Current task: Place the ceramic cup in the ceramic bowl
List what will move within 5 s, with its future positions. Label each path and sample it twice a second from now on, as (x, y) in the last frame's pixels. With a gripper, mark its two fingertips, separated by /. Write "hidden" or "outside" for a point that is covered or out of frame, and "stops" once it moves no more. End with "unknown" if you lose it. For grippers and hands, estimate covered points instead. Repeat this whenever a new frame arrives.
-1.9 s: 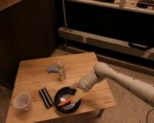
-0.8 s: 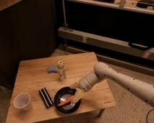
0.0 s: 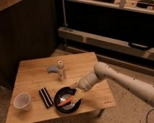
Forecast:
small white bottle: (62, 72) (62, 72) (62, 72) (61, 70) (57, 64) (51, 61) (43, 60) stops
robot's right gripper: (72, 101)/(70, 87) (71, 99)/(69, 84) (64, 91)/(57, 75) (61, 87)/(53, 73) (55, 89)/(46, 78) (52, 92)/(40, 81) (46, 96)/(31, 84) (39, 103)/(23, 92) (36, 106)/(20, 95) (38, 104)/(22, 94) (41, 106)/(24, 97)

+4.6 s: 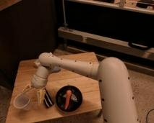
translucent plastic cup: (23, 102) (23, 102) (23, 102) (23, 102) (23, 102) (26, 103) (30, 101) (34, 97) (39, 93) (49, 90) (58, 89)
robot's right gripper: (39, 105)/(22, 95) (41, 107)/(24, 98) (40, 108)/(22, 100) (39, 109)/(21, 102) (36, 109)/(23, 104) (32, 107)/(28, 105) (35, 104)/(30, 102) (41, 99)/(37, 97) (46, 95)/(42, 92) (55, 93)/(51, 89) (64, 92)/(61, 88)

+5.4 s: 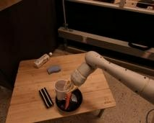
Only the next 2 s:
translucent plastic cup: (61, 89) (63, 91) (61, 93) (61, 94) (61, 96)
robot's right gripper: (67, 93)/(63, 89) (67, 95)/(64, 91) (67, 96)/(63, 92) (70, 101)/(60, 88) (70, 101)/(58, 88)

